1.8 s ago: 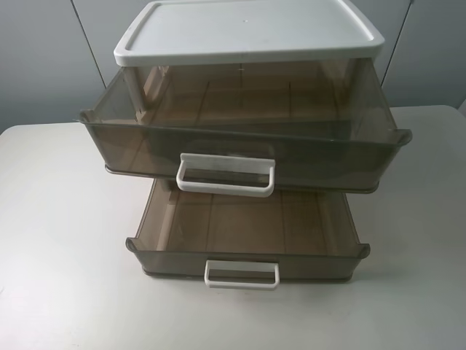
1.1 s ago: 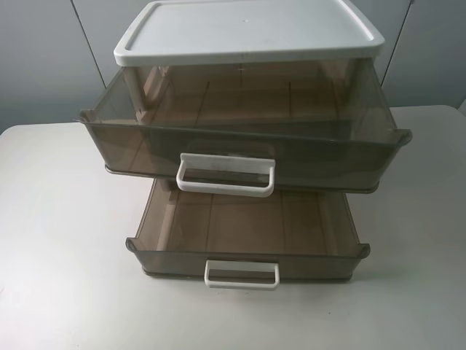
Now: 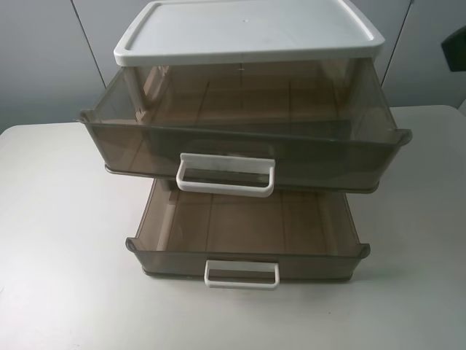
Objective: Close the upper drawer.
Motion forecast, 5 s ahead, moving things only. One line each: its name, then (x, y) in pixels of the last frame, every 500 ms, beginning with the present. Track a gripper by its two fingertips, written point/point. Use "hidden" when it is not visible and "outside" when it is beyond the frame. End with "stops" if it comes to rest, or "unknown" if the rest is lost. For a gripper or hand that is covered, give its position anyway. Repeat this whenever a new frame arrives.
translucent brown drawer with white handle: (245, 120) (245, 120) (245, 120) (245, 120) (245, 120) (245, 117) (247, 113) (248, 104) (248, 94) (249, 88) (249, 86)
black robot gripper: outside (312, 133)/(317, 130) (228, 231)/(234, 227) (211, 259)/(216, 254) (227, 263)/(231, 257) (233, 260)/(236, 253) (233, 254)/(237, 248) (230, 227)/(234, 222) (225, 199)/(229, 195) (214, 186)/(219, 181) (199, 176)/(204, 172)

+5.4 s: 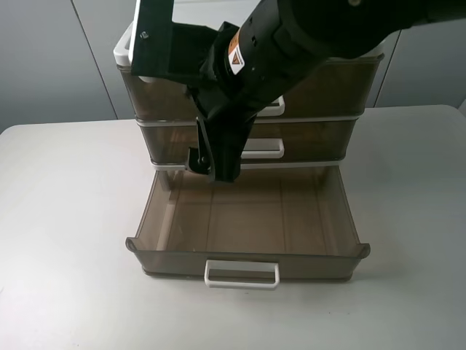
black robot gripper: (186, 168)/(191, 165) (169, 170)/(175, 166) (150, 161)/(155, 158) (152, 147)/(157, 145) (255, 131)/(260, 128) outside outside outside outside outside outside

